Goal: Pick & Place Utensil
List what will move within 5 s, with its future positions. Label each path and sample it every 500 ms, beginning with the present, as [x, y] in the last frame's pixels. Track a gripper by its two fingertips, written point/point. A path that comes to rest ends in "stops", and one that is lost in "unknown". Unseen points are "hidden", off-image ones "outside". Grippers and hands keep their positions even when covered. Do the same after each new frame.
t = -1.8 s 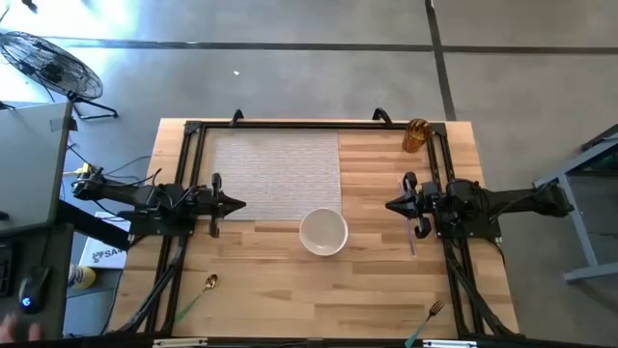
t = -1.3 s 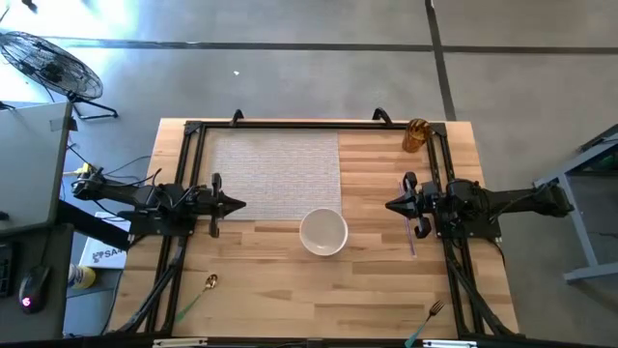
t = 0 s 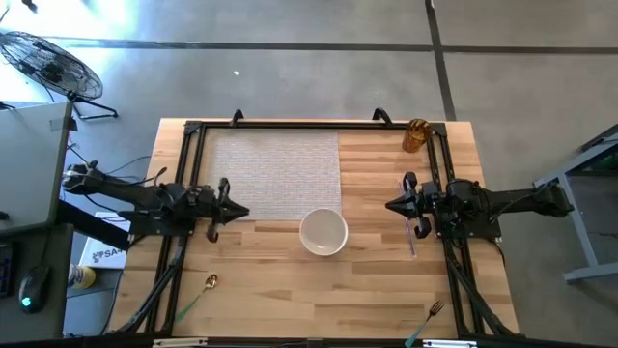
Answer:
white bowl: [323, 232] [323, 232] [323, 232] [323, 232] [323, 232] [323, 232] [323, 232] [321, 228] [308, 185] [287, 161] [274, 153]
robot's left gripper: [250, 212]/[250, 214] [268, 214]/[265, 229] [298, 239]/[290, 256] [316, 243]/[308, 259] [313, 245]/[307, 257] [313, 248]/[309, 254] [312, 248]/[309, 254] [311, 249]/[311, 250] [308, 207]/[308, 207] [287, 173]/[287, 173] [282, 170]/[282, 170]

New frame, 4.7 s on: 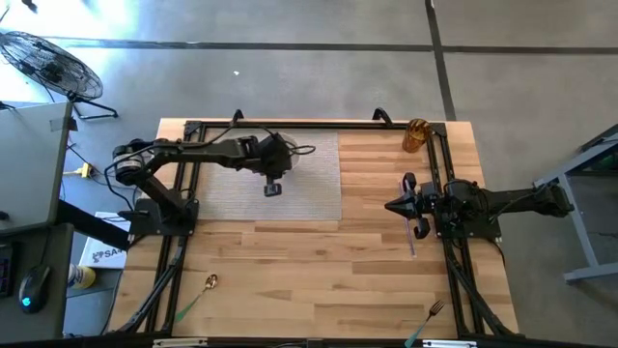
robot's left gripper: [284, 173]/[284, 173] [279, 171]/[279, 171] [280, 175]/[281, 176] [281, 171]/[282, 176] [277, 160]/[279, 166] [275, 159]/[277, 164] [272, 168]/[273, 174] [274, 176]/[274, 181] [276, 162]/[276, 168] [273, 177]/[272, 184] [270, 186]/[269, 194]
robot's right gripper: [385, 207]/[385, 206] [385, 207]/[385, 206] [385, 207]/[385, 206] [385, 207]/[385, 206] [385, 207]/[385, 207] [385, 207]/[385, 207] [385, 207]/[385, 207] [385, 207]/[385, 207] [385, 207]/[385, 207] [385, 207]/[385, 206] [391, 191]/[391, 190]

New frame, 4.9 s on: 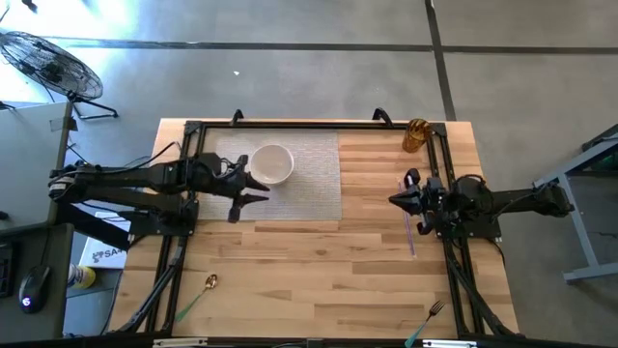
amber glass: [416, 135] [416, 135] [416, 135] [416, 135] [416, 135] [416, 135] [417, 135] [419, 134] [421, 133] [417, 134] [388, 138]
robot's left gripper: [270, 190]/[269, 197] [266, 169]/[268, 176] [265, 165]/[267, 172] [263, 169]/[265, 176] stops
robot's right gripper: [389, 198]/[389, 197] [376, 199]/[376, 199] [386, 172]/[386, 172] [399, 163]/[412, 160] [401, 158]/[418, 157] [400, 148]/[422, 149] [405, 141]/[427, 144] [408, 133]/[429, 140] [411, 132]/[432, 140] [409, 134]/[429, 140] [382, 143]/[402, 142]

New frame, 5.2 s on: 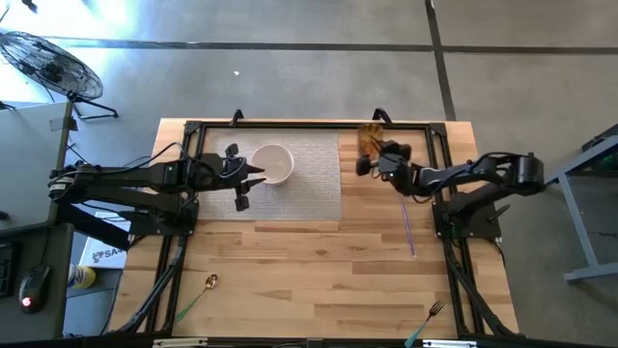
amber glass: [370, 140] [334, 129] [328, 129] [322, 130] [318, 134] [321, 137] stops
robot's right gripper: [360, 147]/[379, 142] [326, 136]/[344, 128] [321, 136]/[338, 128] [315, 137]/[331, 128] [313, 143]/[328, 133] [316, 149]/[334, 137] [338, 163]/[355, 151] [383, 187]/[402, 180] [389, 195]/[404, 191] [392, 192]/[399, 191] [394, 191]/[397, 190]

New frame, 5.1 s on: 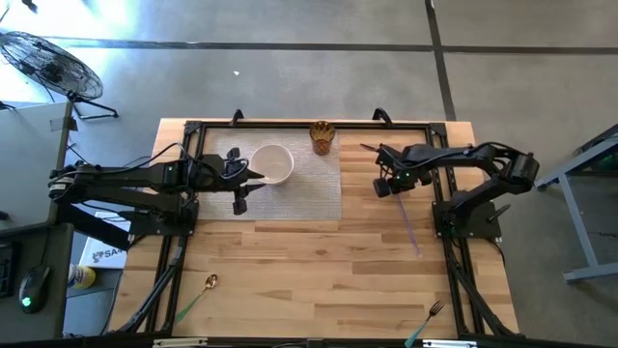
purple straw: [407, 219] [405, 215] [361, 198] [332, 132] [331, 122] [327, 129] [329, 130] [335, 131] [341, 133] stops
robot's right gripper: [394, 191]/[397, 190] [391, 189]/[392, 188] [346, 167]/[346, 167] [339, 112]/[339, 112] [338, 102]/[338, 102] [327, 115]/[328, 114] [327, 121]/[334, 114] [343, 114]/[354, 104] [347, 156]/[355, 142] [355, 237]/[358, 223] [406, 294]/[416, 284]

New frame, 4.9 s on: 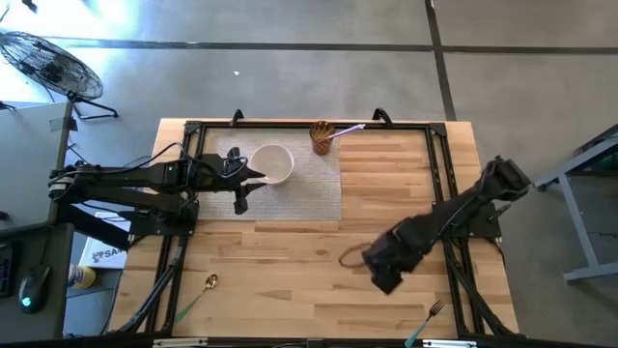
teal-handled fork: [425, 324] [425, 324] [425, 323] [423, 321] [419, 318] [414, 314] [405, 308] [400, 304] stops
robot's right gripper: [396, 285]/[406, 275] [420, 316]/[431, 306] [429, 333]/[442, 325] [432, 330]/[444, 322] [432, 325]/[443, 316] [420, 310]/[430, 301] [407, 301]/[418, 293] [389, 287]/[401, 282] [398, 301]/[407, 298] [396, 300]/[401, 299] [394, 289]/[394, 289]

